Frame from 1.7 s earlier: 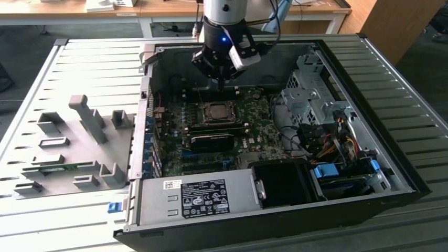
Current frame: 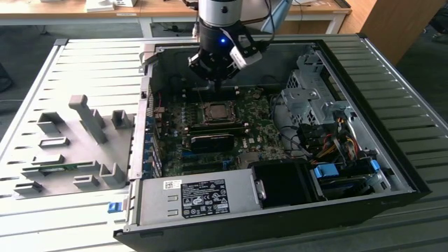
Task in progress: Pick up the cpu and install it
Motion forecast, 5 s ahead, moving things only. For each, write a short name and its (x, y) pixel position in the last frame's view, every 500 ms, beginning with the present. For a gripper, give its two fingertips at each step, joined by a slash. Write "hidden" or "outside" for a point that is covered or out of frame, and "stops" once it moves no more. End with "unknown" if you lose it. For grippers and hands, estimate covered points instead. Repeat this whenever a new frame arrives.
gripper: (218, 95)/(218, 95) (215, 96)/(214, 96) (212, 97)/(212, 97) (209, 97)/(208, 98) (205, 98)/(204, 98) (200, 99)/(200, 99) (197, 100)/(197, 100) (195, 100)/(195, 100) stops

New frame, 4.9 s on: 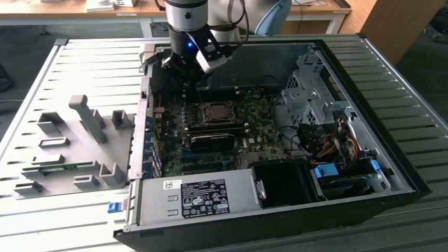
thin metal CPU socket lever: (200, 97) (201, 96) (201, 96) (203, 95) (205, 95) (209, 95) (213, 96) stops
gripper: (194, 96)/(194, 96) (196, 96)/(196, 96) (199, 96)/(199, 96) (201, 96)/(201, 96) (204, 95)/(204, 95) (207, 95)/(207, 95) (209, 95)/(209, 95) (209, 95)/(209, 95) (209, 95)/(209, 95) stops

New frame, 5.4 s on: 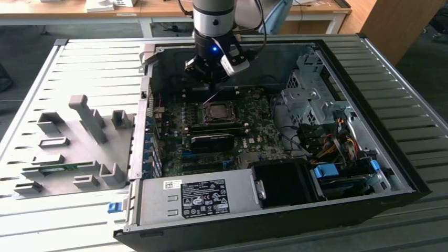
gripper: (214, 96)/(213, 96) (214, 97)/(214, 97) (215, 97)/(215, 97) (216, 97)/(216, 97) (219, 97)/(218, 97) (221, 98)/(221, 98) (222, 99)/(222, 99) (222, 100)/(222, 100) stops

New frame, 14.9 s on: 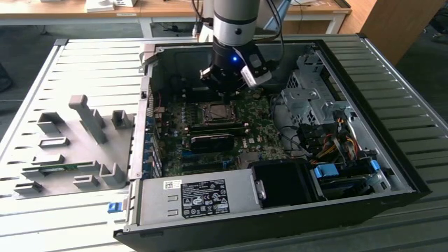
gripper: (228, 106)/(228, 106) (227, 106)/(226, 106) (227, 109)/(227, 109) (228, 112)/(227, 112) (226, 115)/(225, 115) (224, 117)/(223, 117) (219, 119)/(219, 119) (217, 120)/(217, 120) (217, 122)/(217, 122) stops

